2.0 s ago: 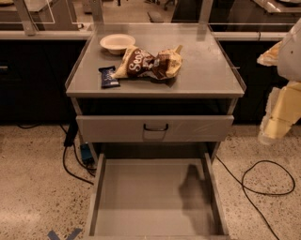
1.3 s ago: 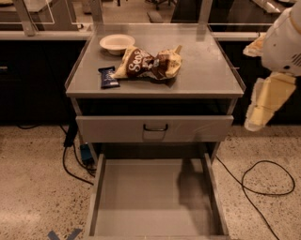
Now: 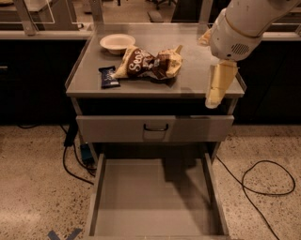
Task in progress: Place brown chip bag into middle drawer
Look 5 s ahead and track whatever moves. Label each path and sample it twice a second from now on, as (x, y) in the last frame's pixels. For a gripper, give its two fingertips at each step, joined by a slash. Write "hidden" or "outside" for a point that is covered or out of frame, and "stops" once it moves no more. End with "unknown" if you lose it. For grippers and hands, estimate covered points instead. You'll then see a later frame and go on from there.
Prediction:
brown chip bag: (149, 64) (149, 64) (149, 64) (149, 64) (149, 64) (149, 64) (148, 65) (148, 65) (148, 63) (153, 63) (162, 61)
robot gripper: (210, 106)/(199, 41) (197, 96)/(184, 38) (186, 90)/(173, 39) (178, 87)/(163, 40) (173, 85)/(158, 40) (168, 83)/(154, 44) (163, 77)/(154, 54) (161, 71)/(156, 57) (159, 68)/(157, 59) (163, 63)/(160, 54) (169, 51)/(166, 43)

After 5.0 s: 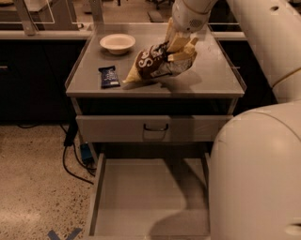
brown chip bag: (162, 61) (167, 59) (170, 65) (172, 76) (173, 88) (173, 100) (175, 116) (175, 135) (173, 144) (169, 157) (164, 173)
robot gripper: (169, 51)/(166, 43) (174, 47)/(171, 38) (177, 53)/(174, 43) (179, 63)/(176, 52) (180, 74)/(177, 62) (181, 88)/(177, 76) (182, 106)/(179, 96) (183, 128)/(181, 118) (182, 139)/(180, 130) (178, 155)/(176, 147) (173, 172)/(171, 165)

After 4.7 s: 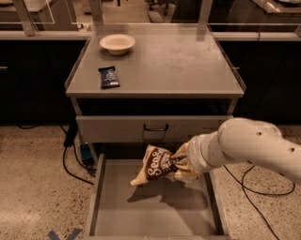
brown chip bag: (166, 165) (162, 177) (161, 182) (161, 186) (160, 193) (154, 195) (151, 196) (151, 196) (152, 197) (153, 200) (154, 202)
robot gripper: (175, 165)/(173, 157) (172, 177)/(170, 169) (170, 182)/(169, 174) (169, 186)/(168, 178) (167, 193)/(165, 185) (163, 200)/(161, 192) (161, 203)/(159, 195) (161, 203)/(159, 195) (163, 208)/(159, 190) (167, 219)/(159, 181) (171, 224)/(162, 175)

